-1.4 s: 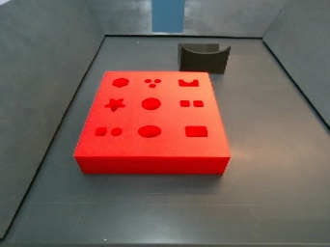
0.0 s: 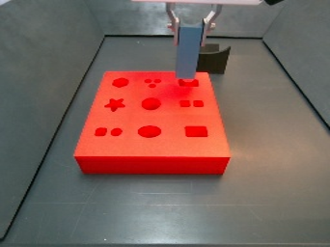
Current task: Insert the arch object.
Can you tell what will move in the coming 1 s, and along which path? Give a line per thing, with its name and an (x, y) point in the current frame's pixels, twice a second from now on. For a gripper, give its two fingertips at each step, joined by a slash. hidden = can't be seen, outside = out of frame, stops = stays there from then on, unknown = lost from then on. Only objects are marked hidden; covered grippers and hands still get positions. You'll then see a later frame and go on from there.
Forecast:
blue arch block: (188, 51) (190, 53) (192, 59)
robot gripper: (176, 44)/(203, 45) (178, 47)/(205, 48) (180, 53)/(207, 54)

